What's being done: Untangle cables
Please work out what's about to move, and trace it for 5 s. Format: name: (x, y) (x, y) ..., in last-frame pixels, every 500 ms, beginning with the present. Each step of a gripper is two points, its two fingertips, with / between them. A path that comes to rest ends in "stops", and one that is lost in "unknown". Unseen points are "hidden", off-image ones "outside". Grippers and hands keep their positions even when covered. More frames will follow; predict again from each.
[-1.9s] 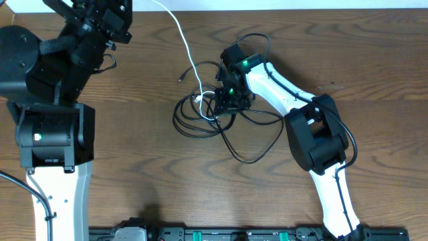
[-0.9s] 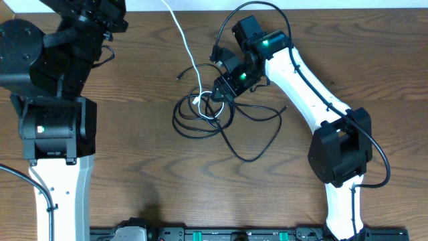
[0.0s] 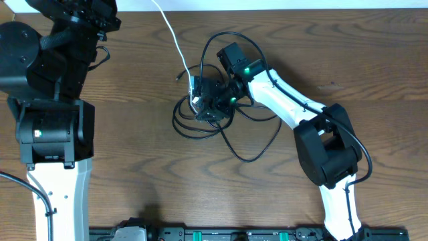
white cable: (182, 56) (188, 55) (213, 37) (193, 41) (178, 80) (175, 91) (171, 95) (170, 94) (170, 94) (176, 90) (183, 86)
tangled black cable: (219, 114) (219, 114) (219, 108) (221, 103) (227, 105) (227, 105) (226, 104) (225, 103) (223, 102) (234, 88) (246, 72)
robot's left gripper: outside outside (122, 7)/(123, 6) (127, 23)/(128, 23) (128, 27)/(129, 27) (114, 56)/(115, 55) (109, 57)/(111, 56) (109, 57)/(110, 56) (109, 57)/(110, 57) (114, 69)/(115, 69) (125, 77)/(126, 77)
robot's right gripper: (197, 117)/(197, 108) (196, 112)/(196, 111) (208, 74)/(208, 74) (231, 51)/(231, 51) (224, 66)/(224, 66) (230, 97)/(237, 95) (229, 126)/(236, 121) (229, 129)/(234, 126) (235, 124)/(235, 124) (261, 46)/(261, 46) (273, 66)/(277, 66)

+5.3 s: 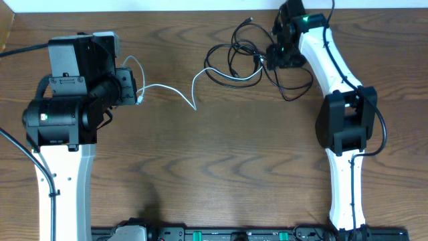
white cable: (187, 84) (187, 84) (187, 84) (186, 84) (188, 91) (190, 87) (195, 82) (213, 92) (215, 97) (221, 101) (217, 97)
tangled black cable: (253, 63) (253, 63) (253, 63) (251, 62) (250, 71) (250, 76) stops
robot's left gripper: (124, 77)/(125, 77) (124, 79)/(125, 78) (124, 79)/(126, 78) (125, 78)/(126, 78) (125, 78)/(126, 78) (125, 78)/(126, 78) (144, 60)/(145, 60) (186, 65)/(187, 64) (197, 58)/(198, 57) (198, 58)/(199, 57) (199, 54)/(199, 52)
robot's right gripper: (268, 65)/(284, 64) (241, 56)/(250, 56) (256, 66)/(264, 69) (256, 69)/(259, 70) (260, 77)/(260, 77) (244, 82)/(244, 82) (232, 53)/(232, 53) (208, 66)/(208, 66) (203, 70)/(204, 68) (198, 73)/(200, 70) (201, 69)/(201, 69)

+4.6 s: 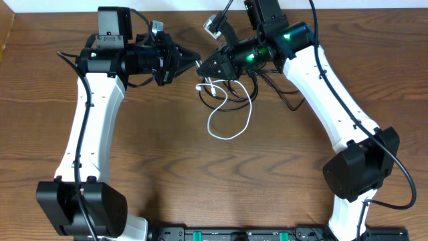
white cable: (224, 102) (215, 96) (276, 64) (352, 91) (402, 108) (413, 111) (416, 118) (415, 122) stops
robot's left gripper: (198, 57)/(199, 56) (197, 55)/(198, 51) (175, 60)/(184, 48) (172, 62)/(182, 51) (172, 62)/(182, 51) (172, 62)/(182, 51) (172, 62)/(182, 51) (167, 61)/(180, 53) (160, 60)/(174, 54) (157, 62)/(171, 57) (157, 64)/(171, 58)
robot's right gripper: (198, 72)/(200, 70) (203, 66)/(203, 66) (268, 22)/(268, 22) (392, 26)/(392, 26) outside outside outside (393, 45)/(422, 54) (305, 48)/(330, 42) (268, 79)/(283, 72) (262, 83)/(262, 83)

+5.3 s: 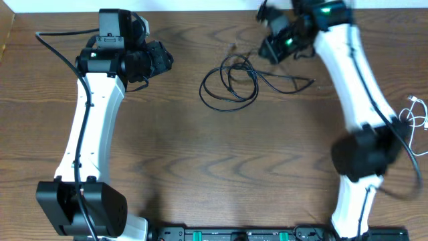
tangled black cable: (246, 79) (247, 83) (249, 86) (281, 104) (289, 137) (289, 134) (289, 134) (289, 134) (288, 136) (286, 138) (234, 100)
robot's left gripper: (157, 64)/(171, 58) (158, 59)/(171, 54) (180, 45)/(194, 46) (181, 47)/(196, 48) (194, 77)/(209, 77) (207, 112)/(222, 112) (242, 143)/(257, 146) (259, 138)/(270, 142) (258, 144)/(265, 147) (260, 148)/(261, 148) (171, 55)/(172, 55)
robot's right gripper: (259, 50)/(259, 50) outside outside outside outside (316, 18)/(316, 18) (314, 20)/(314, 20) (313, 21)/(313, 21) (313, 21)/(313, 21) (312, 21)/(314, 21) (304, 25)/(307, 25)

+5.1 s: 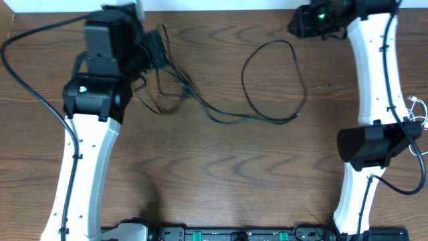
tangled black cable: (221, 90) (226, 75) (219, 75) (215, 77) (215, 79) (221, 76) (241, 81) (242, 89) (247, 95) stops
robot's left gripper: (160, 39)/(161, 39) outside outside outside outside (166, 5)/(167, 4) (123, 5)/(124, 4) (114, 59)/(115, 59) (153, 73)/(169, 72) (227, 77)/(238, 80) (244, 70)/(256, 74)
robot's right gripper: (289, 29)/(297, 28) (245, 41)/(258, 33) (223, 62)/(232, 52) (211, 71)/(219, 60) (197, 77)/(204, 68) (210, 71)/(210, 71) (244, 75)/(244, 75) (268, 72)/(268, 72) (272, 79)/(273, 79) stops

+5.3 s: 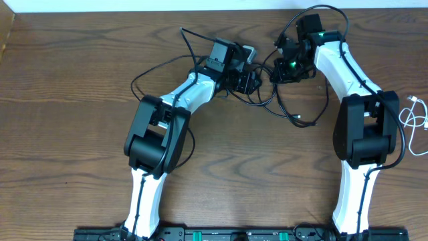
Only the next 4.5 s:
tangled black cable: (244, 94) (245, 93) (223, 92) (211, 84) (207, 80) (204, 80) stops
robot's left gripper: (249, 78)/(261, 82) (252, 80)/(262, 83) (233, 76)/(234, 76) (208, 36)/(209, 36) (199, 12)/(199, 12) (201, 15)/(202, 14) (201, 17)/(202, 16) (201, 17)/(202, 16) (201, 17)/(202, 16) outside
robot's right gripper: (272, 79)/(273, 79) (272, 79)/(273, 79) (273, 78)/(276, 78) (260, 77)/(268, 76) (246, 53)/(256, 48) (229, 52)/(238, 43) (226, 45)/(234, 34) (218, 50)/(226, 39) (216, 47)/(218, 44) (260, 55)/(260, 55)

